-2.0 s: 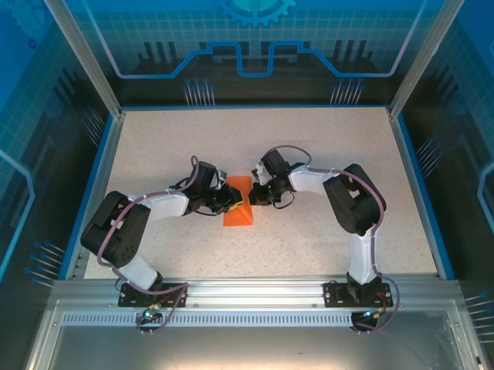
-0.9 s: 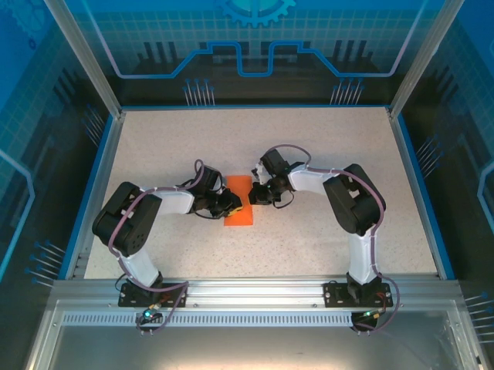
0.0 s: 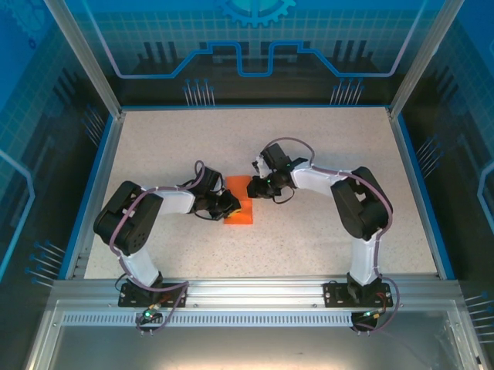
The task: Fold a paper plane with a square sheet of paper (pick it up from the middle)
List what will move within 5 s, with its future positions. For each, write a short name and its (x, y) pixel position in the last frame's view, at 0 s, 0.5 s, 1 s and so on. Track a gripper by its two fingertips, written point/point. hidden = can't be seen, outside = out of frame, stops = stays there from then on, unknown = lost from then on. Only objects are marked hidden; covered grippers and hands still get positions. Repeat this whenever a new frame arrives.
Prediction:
robot's left gripper: (238, 211)/(240, 210) (238, 211)/(240, 210) (238, 211)/(240, 210) (238, 211)/(239, 210) (238, 211)/(239, 210) (238, 211)/(239, 210) (238, 210)/(239, 209) (233, 200)/(235, 199) (227, 195)/(230, 193) (240, 207)/(242, 206) (237, 209)/(238, 208)
robot's right gripper: (249, 196)/(252, 196) (245, 214)/(246, 214) (246, 222)/(248, 222) (246, 223)/(247, 223) (249, 223)/(250, 223) (244, 214)/(246, 214) (248, 221)/(250, 221) stops

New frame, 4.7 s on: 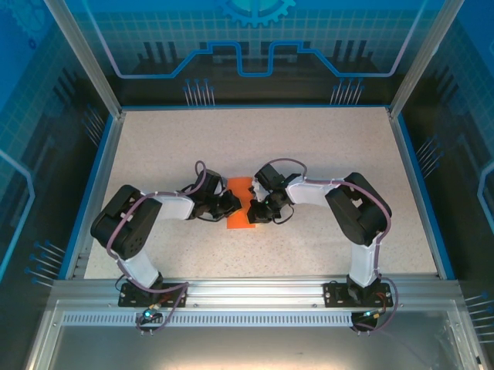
robot's left gripper: (240, 209)/(241, 208) (233, 207)/(235, 206) (229, 199)/(231, 198) (237, 207)/(238, 207) (235, 208)/(236, 207) (235, 208)/(236, 208) (236, 208)/(237, 208) (234, 204)/(240, 200) (232, 208)/(238, 203) stops
robot's right gripper: (251, 224)/(252, 224) (251, 224)/(252, 224) (251, 224)/(252, 224) (251, 224)/(252, 224) (246, 213)/(247, 213) (244, 216)/(245, 216) (256, 232)/(257, 232) (249, 203)/(252, 203) (246, 197)/(251, 197) (246, 198)/(249, 197) (250, 206)/(253, 206)

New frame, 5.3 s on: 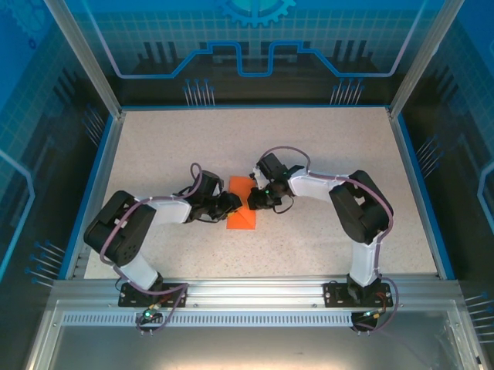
orange folded paper: (242, 203) (239, 200) (222, 189) (201, 182) (233, 185) (248, 188) (252, 192) (253, 193) (253, 192) (253, 193) (249, 201)
robot's left gripper: (236, 210)/(241, 206) (239, 206)/(241, 205) (218, 177)/(219, 177) (206, 179)/(206, 179) (244, 190)/(245, 191) (252, 198)/(261, 201) (243, 181)/(259, 180) (236, 192)/(248, 187) (230, 201)/(242, 195) (235, 195)/(246, 190) (243, 194)/(248, 191)
robot's right gripper: (250, 207)/(253, 207) (254, 207)/(257, 207) (268, 187)/(279, 188) (287, 184)/(311, 189) (303, 183)/(328, 192) (307, 187)/(333, 197) (281, 192)/(304, 199) (255, 203)/(272, 210) (248, 211)/(258, 216) (259, 215)/(259, 215) (260, 220)/(261, 221)

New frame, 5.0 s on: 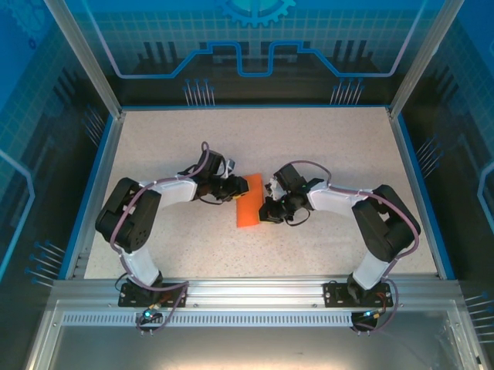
orange folded paper: (249, 200) (249, 202) (248, 201) (247, 199) (246, 198) (245, 197) (244, 196) stops
robot's right gripper: (260, 220)/(261, 221) (262, 220)/(265, 221) (260, 217)/(261, 217) (251, 206)/(251, 206) (253, 208)/(253, 208) (248, 205)/(248, 205) (245, 202)/(245, 203) stops

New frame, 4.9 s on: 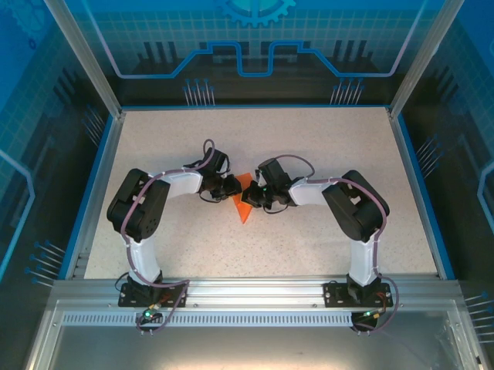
robot's left gripper: (235, 194)/(239, 192) (235, 194)/(239, 192) (235, 194)/(239, 192) (235, 194)/(239, 192) (235, 193)/(239, 192) (233, 191)/(237, 189) (224, 186)/(228, 184) (226, 199)/(229, 197) (236, 205)/(237, 205) stops

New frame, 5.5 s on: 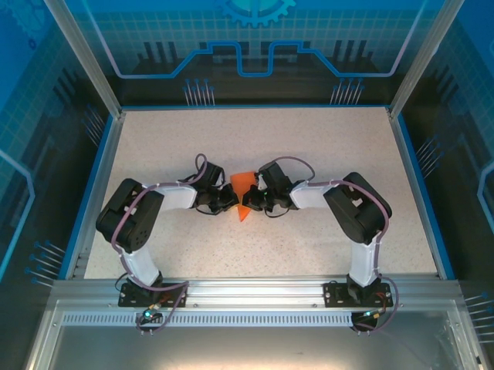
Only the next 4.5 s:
robot's right gripper: (242, 204)/(243, 204) (245, 209)/(245, 209) (245, 210)/(245, 210) (245, 210)/(245, 210) (243, 210)/(243, 210) (240, 215)/(240, 215) (239, 215)/(239, 215) (238, 219)/(238, 219) (254, 199)/(254, 199) (251, 200)/(251, 200)

